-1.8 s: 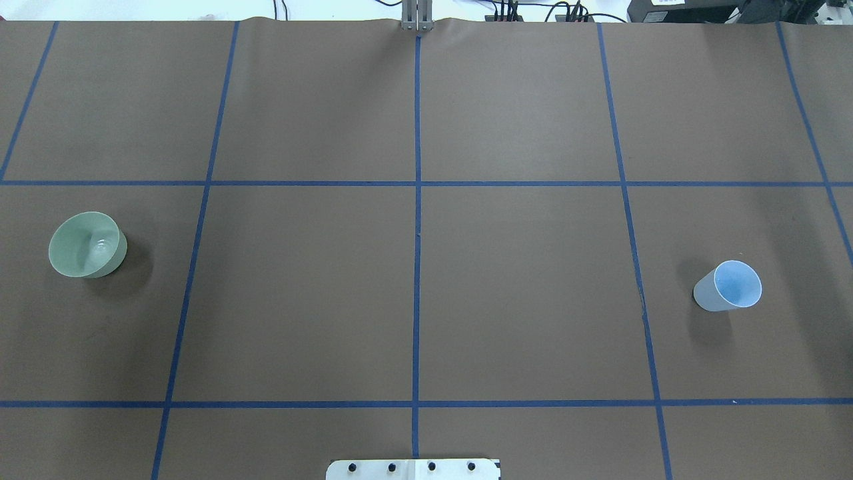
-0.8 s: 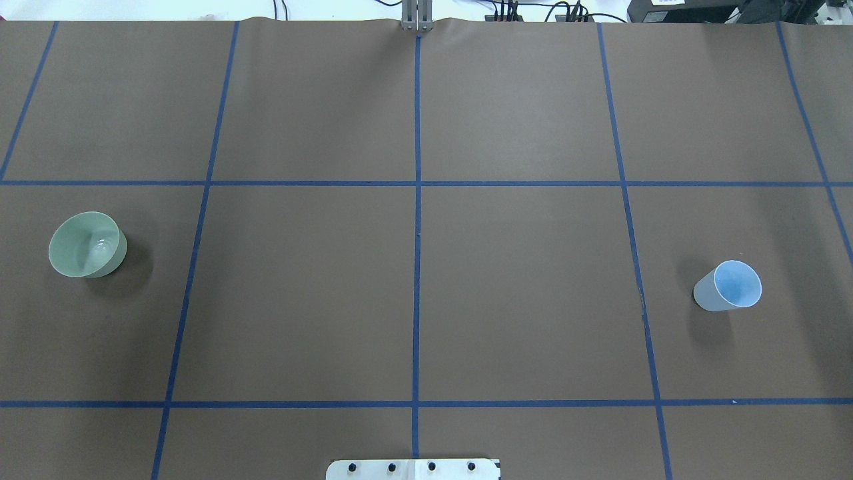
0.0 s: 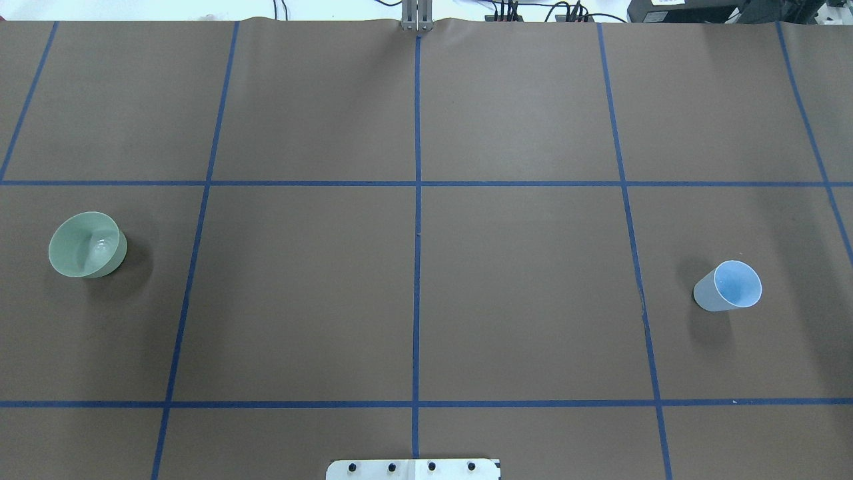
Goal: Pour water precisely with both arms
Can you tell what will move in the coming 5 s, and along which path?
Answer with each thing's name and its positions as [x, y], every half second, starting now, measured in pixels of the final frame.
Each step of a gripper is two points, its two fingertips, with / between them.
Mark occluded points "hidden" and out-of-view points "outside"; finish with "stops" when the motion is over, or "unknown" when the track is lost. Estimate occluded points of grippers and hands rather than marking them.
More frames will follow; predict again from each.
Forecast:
pale green bowl: [88, 245] [88, 245] [88, 245] [88, 245] [94, 246] [178, 227] [278, 203] [379, 179] [420, 177] [421, 190] [420, 193]
robot's left gripper: outside outside/[37, 211] [18, 246]/[66, 241] [41, 256]/[84, 251] [73, 258]/[76, 257] [89, 229]/[90, 229] [197, 173]/[199, 173] [351, 191]/[353, 190] [392, 197]/[393, 196] [395, 208]/[396, 207] [387, 213]/[401, 206]

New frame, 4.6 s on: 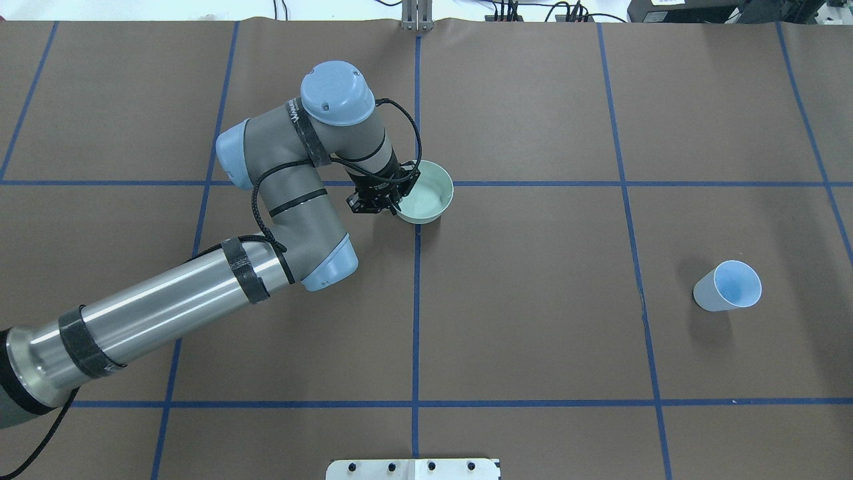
robot's left gripper: [394, 209]/[395, 208] [387, 213]/[404, 204] [375, 192]/[419, 167] [363, 189]/[408, 162] [353, 193]/[399, 166] [343, 197]/[389, 170] [338, 198]/[383, 172] [338, 199]/[383, 173] stops
robot's right gripper: outside outside outside outside [834, 197]/outside [762, 240]/[833, 251] [726, 282]/[793, 297] [722, 299]/[784, 315] [720, 308]/[780, 325] [716, 318]/[775, 335] [700, 319]/[757, 335]

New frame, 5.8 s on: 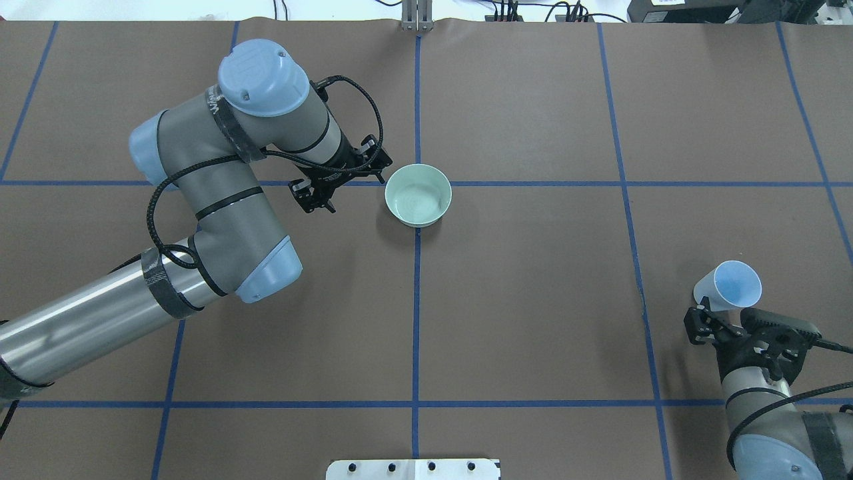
light blue cup: [728, 287] [728, 287] [728, 287] [732, 285] [734, 284] [731, 282] [732, 280] [735, 276] [737, 265] [727, 237] [683, 180]
robot's left gripper: [334, 205]/[379, 179] [334, 203]/[379, 177] [334, 204]/[379, 178] [334, 204]/[379, 178] [334, 203]/[379, 177] [335, 203]/[380, 176] [336, 203]/[381, 177] [336, 203]/[381, 177] [335, 203]/[381, 177] [334, 197]/[380, 170] [311, 176]/[359, 151]
robot's right gripper: [706, 302]/[763, 316] [704, 295]/[761, 310] [703, 290]/[760, 305] [705, 286]/[761, 301] [704, 282]/[761, 296] [696, 278]/[752, 292] [700, 274]/[755, 288] [706, 269]/[760, 283] [715, 263]/[760, 274] [704, 236]/[746, 244] [659, 184]/[700, 185]

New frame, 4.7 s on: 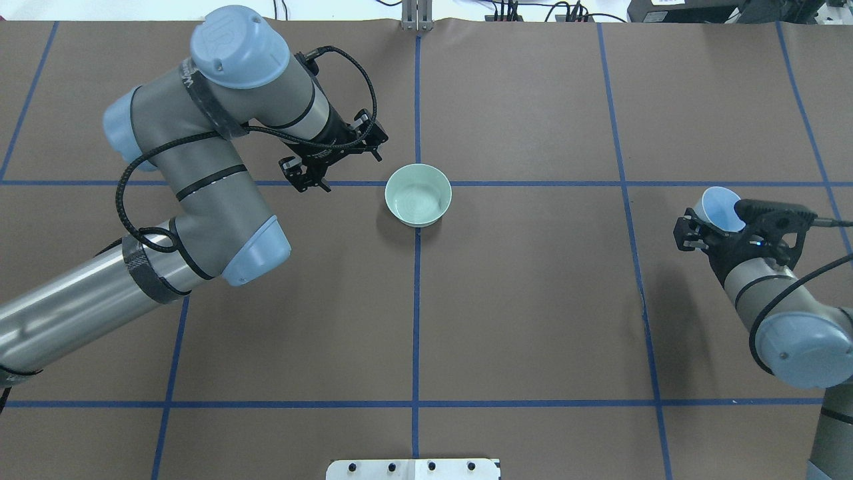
light blue cup: [716, 213] [648, 157] [549, 136] [522, 159] [495, 183] [472, 195] [462, 191] [464, 183] [469, 181] [468, 184] [464, 188]
robot's left gripper: [329, 185]/[375, 158] [281, 174]/[330, 152] [220, 153]/[270, 137] [174, 148]/[226, 134] [164, 145]/[216, 134] [151, 143]/[203, 132] [130, 139]/[183, 130] [128, 141]/[180, 132] [127, 143]/[179, 134] stops
robot's right gripper: [688, 214]/[730, 219] [621, 164]/[663, 157] [525, 151]/[563, 130] [486, 164]/[518, 139] [472, 197]/[501, 171] [457, 211]/[481, 182] [447, 207]/[468, 176] [455, 198]/[474, 163] [459, 196]/[475, 159] [462, 204]/[475, 166] [456, 205]/[469, 167]

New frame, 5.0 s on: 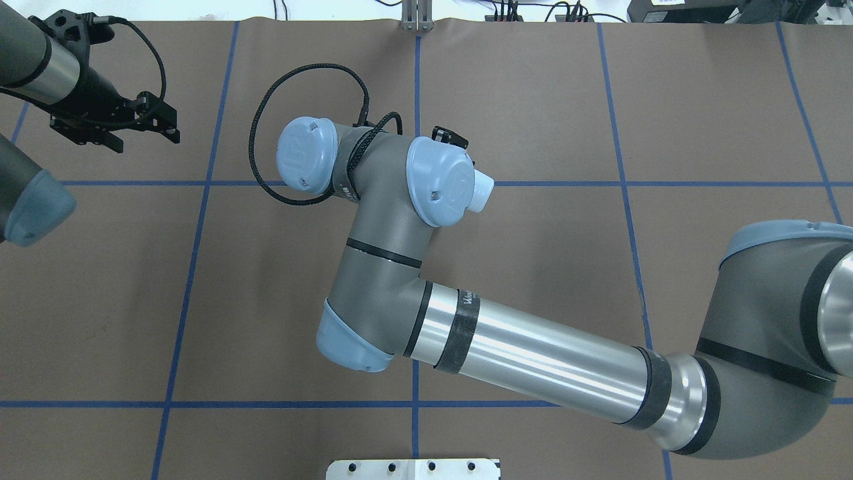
light blue cup: [464, 188] [477, 180] [507, 164] [636, 139] [760, 136] [832, 166] [846, 188] [839, 205] [835, 223] [828, 239] [833, 243]
robot's right gripper: [455, 205]/[469, 167] [450, 200]/[471, 166] [484, 172]/[520, 150] [610, 140]/[655, 136] [740, 130]/[790, 135] [829, 152]/outside [829, 173]/outside [816, 202]/outside [810, 217]/outside [806, 234]/[849, 242] [811, 238]/outside

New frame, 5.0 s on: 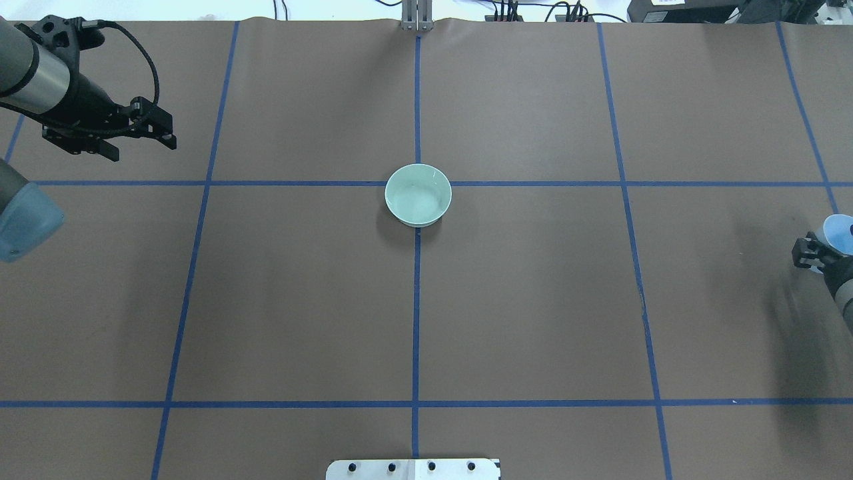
pale green bowl: [418, 196] [418, 196] [418, 196] [418, 196] [418, 196] [418, 196] [418, 196] [418, 196] [418, 196] [410, 174] [385, 132]
robot's left gripper: [120, 155]/[173, 145] [120, 156]/[173, 146] [120, 156]/[173, 146] [127, 152]/[180, 142] [201, 137]/[252, 124] [297, 156]/[347, 138] [348, 189]/[395, 173] [365, 210]/[411, 197] [374, 212]/[404, 203] [393, 192]/[394, 191] [318, 143]/[320, 143]
robot's right gripper: [811, 238]/outside [812, 232]/outside [813, 227]/outside [825, 212]/outside [848, 170]/outside outside outside outside stops

